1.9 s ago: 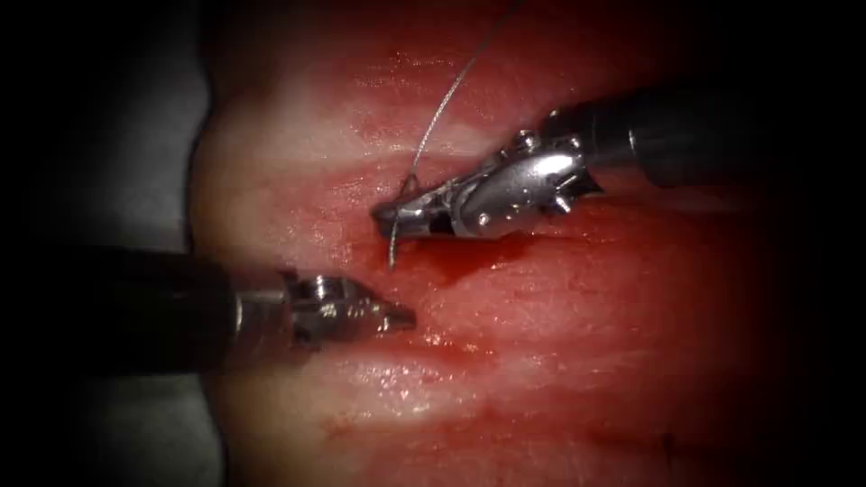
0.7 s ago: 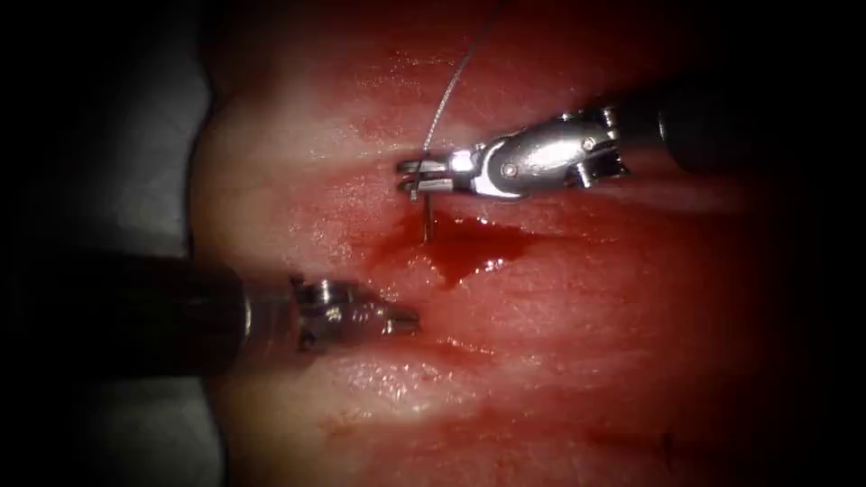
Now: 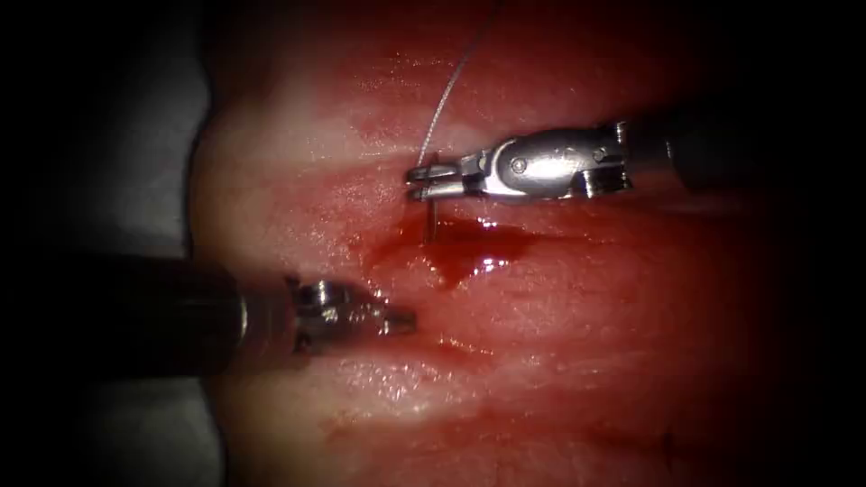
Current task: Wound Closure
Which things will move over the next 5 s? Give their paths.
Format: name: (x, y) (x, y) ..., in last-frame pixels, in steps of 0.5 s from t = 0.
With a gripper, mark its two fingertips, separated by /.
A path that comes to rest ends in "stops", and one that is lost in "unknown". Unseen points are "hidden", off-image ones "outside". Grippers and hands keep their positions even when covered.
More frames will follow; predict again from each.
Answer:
curved suture needle: (432, 200) (428, 203) (425, 205) (427, 200) (429, 195) (427, 195) (421, 198) (410, 211) (402, 280) (402, 266) (403, 256)
thin suture thread: (433, 133) (427, 134) (423, 135) (425, 134) (427, 133) (428, 135) (430, 139) (425, 146) stops
left gripper: (415, 315)/(415, 329) (416, 319)/(416, 332) (416, 322)/(416, 334) (414, 322)/(414, 334) (412, 322)/(412, 334) (409, 324)/(409, 335) (404, 326)/(404, 337) (402, 326)/(402, 337) (407, 335)/(405, 346) (377, 318)/(377, 346) (394, 311)/(395, 341)
right gripper: (405, 176)/(407, 195) (402, 171)/(403, 188) (400, 165)/(400, 181) (403, 158)/(403, 175) (406, 152)/(406, 169) (404, 151)/(404, 168) (400, 155)/(398, 172) (384, 170)/(383, 188) (376, 231)/(375, 245) (391, 214)/(391, 264) (506, 184)/(513, 233)

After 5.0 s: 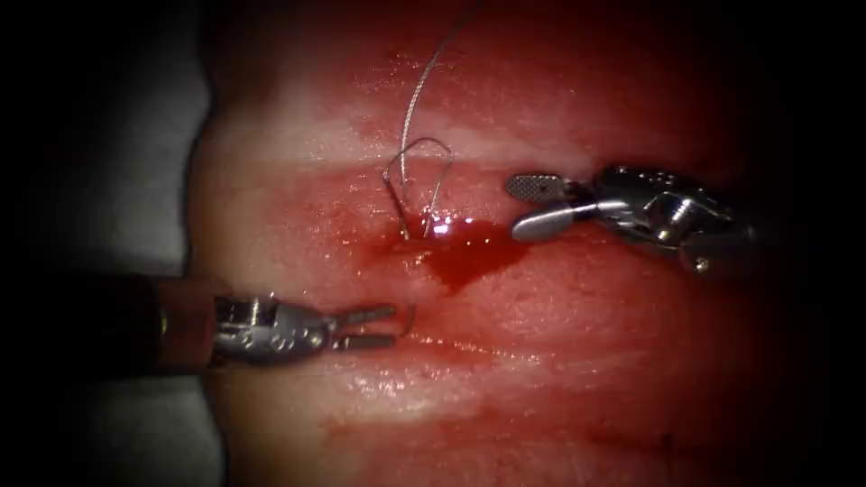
curved suture needle: (403, 256) (406, 251) (408, 248) (409, 261) (409, 289) (409, 321) (395, 299) (372, 240) (349, 182) (316, 175) (282, 193)
thin suture thread: (422, 146) (428, 146) (433, 150) (434, 160) (431, 169) (428, 177) (422, 177) (415, 172) (407, 167) (396, 169) (382, 173)
left gripper: (394, 311)/(395, 341) (412, 290)/(413, 357) (432, 296)/(433, 327) (432, 314)/(433, 334) (429, 329)/(429, 348) (426, 342)/(425, 360) (418, 323)/(418, 344) (408, 282)/(408, 308) (397, 241)/(398, 271) (374, 248)/(376, 282) (348, 269)/(350, 302)
right gripper: (506, 184)/(513, 233) (505, 182)/(511, 216) (499, 188)/(502, 211) (496, 200)/(496, 212) (471, 232)/(471, 241) (440, 268)/(441, 278) (429, 281)/(430, 290) (430, 277)/(432, 287) (432, 273)/(434, 284) (424, 258)/(428, 302) (407, 247)/(407, 310)

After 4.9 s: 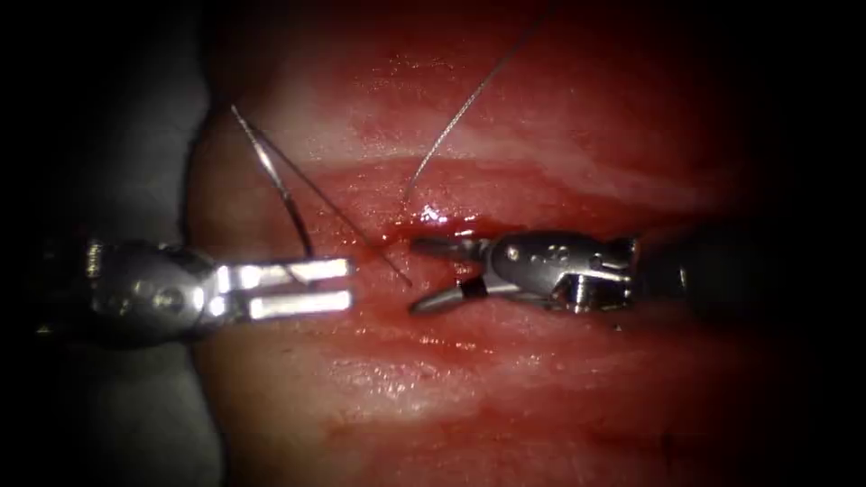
curved suture needle: (283, 192) (281, 197) (283, 196) (244, 247) (209, 265) (152, 234) (139, 229) (149, 231) (161, 235) (166, 245) (172, 272)
thin suture thread: (382, 173) (382, 174) (384, 173) (381, 228) (358, 276) (331, 214) (333, 213) (333, 210) (336, 217) (341, 243) (327, 272)
left gripper: (349, 268)/(350, 300) (342, 273)/(346, 307) (332, 274)/(335, 307) (297, 319)/(298, 350) (262, 335)/(263, 365) (193, 294)/(197, 323) (181, 285)/(184, 313) (192, 286)/(195, 315) (206, 293)/(208, 321) (214, 308)/(216, 337) (223, 349)/(225, 377)
right gripper: (411, 246)/(411, 308) (391, 250)/(389, 314) (393, 286)/(393, 305) (402, 363)/(402, 372) outside (347, 421)/(350, 455) (402, 310)/(394, 379) (405, 298)/(401, 336) (410, 325)/(410, 332) (434, 371)/(434, 379) outside

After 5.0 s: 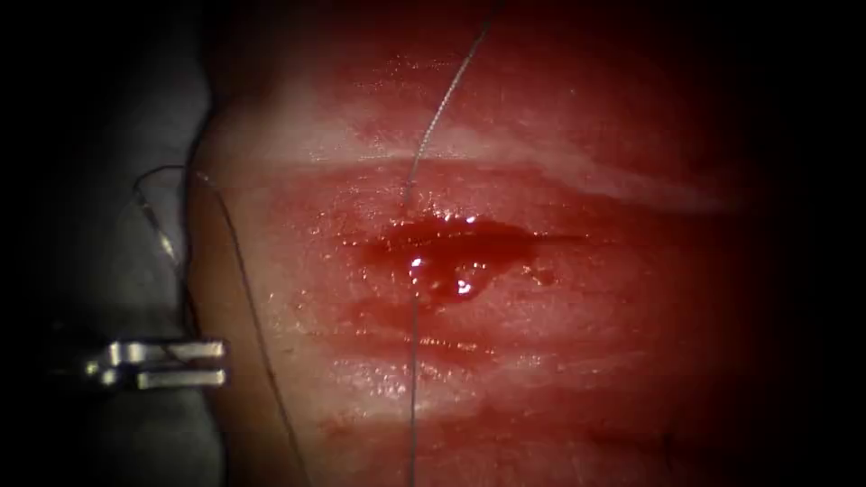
thin suture thread: (327, 272) (318, 284) (314, 288) (313, 285) (319, 280) (317, 274) (318, 272) (316, 272) (312, 272) (311, 272) (319, 269)
left gripper: (223, 349)/(225, 377) (219, 335)/(221, 363) stops
right gripper: outside (426, 349)/(413, 432) (425, 292)/(414, 367) (399, 260)/(388, 327) (432, 295)/(430, 304) outside outside (442, 321)/(428, 396) (420, 286)/(406, 356) (401, 280)/(396, 312) (419, 334)/(417, 344)

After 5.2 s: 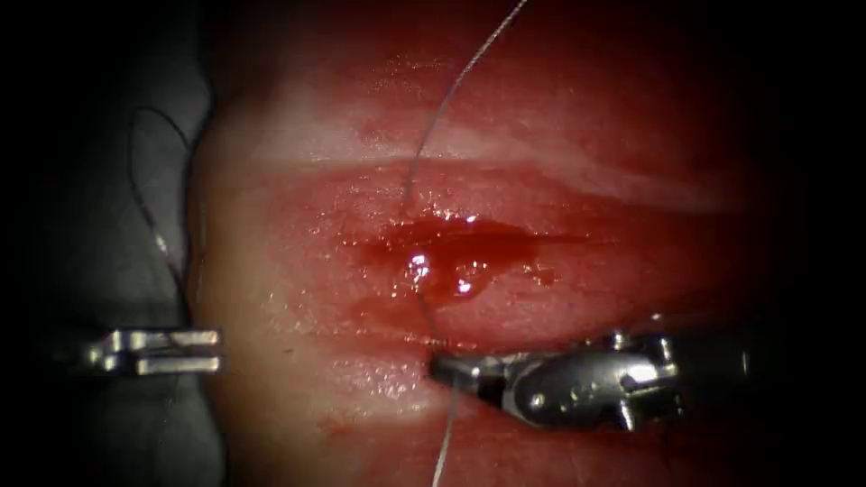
thin suture thread: (323, 268) (403, 219) (386, 234) (386, 240) (385, 241) (383, 238) (367, 254) (327, 264) (279, 262) (295, 279) (300, 287)
right gripper: (432, 363)/(430, 372) outside outside (429, 313)/(414, 388) (417, 281)/(403, 351) (405, 287)/(398, 318) (412, 346)/(411, 355) outside outside outside outside

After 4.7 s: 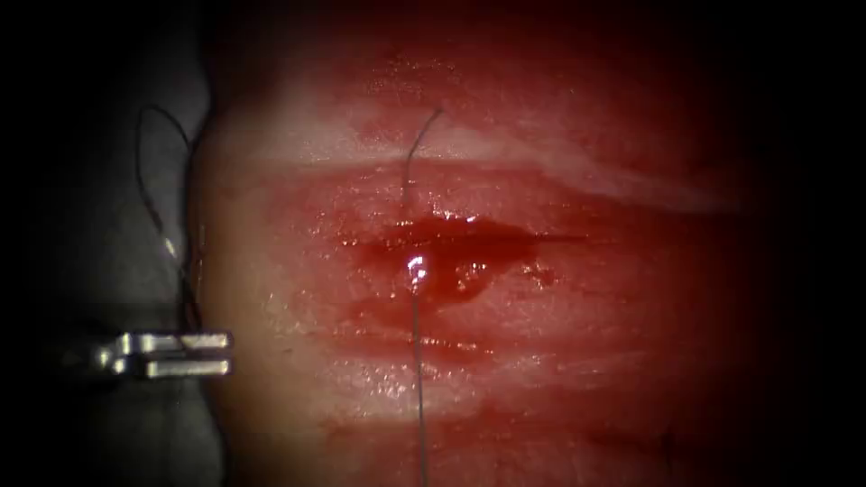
curved suture needle: (177, 271) (177, 271) (178, 271) (179, 271) (180, 272) (181, 272) (183, 272) (183, 272) (184, 246) (224, 145) (291, 102)
thin suture thread: (302, 285) (299, 288) (298, 289) (297, 291) (296, 292) (297, 292) (298, 292) (300, 288) (300, 282) (307, 274) (313, 268)
left gripper: (229, 341)/(230, 368) (229, 341)/(230, 368) (229, 341)/(231, 368) (230, 342)/(232, 369) (231, 342)/(233, 369) (234, 343)/(235, 369) (235, 344)/(237, 369) (235, 344)/(237, 369) (241, 312)/(243, 338) (291, 183)/(296, 208) (366, 89)/(358, 95)
right gripper: outside outside outside outside (491, 176)/(465, 245) (450, 158)/(426, 220) (415, 141)/(396, 190) (403, 130)/(399, 139) (410, 90)/(390, 127) (455, 81)/(422, 139) (490, 94)/(458, 154)

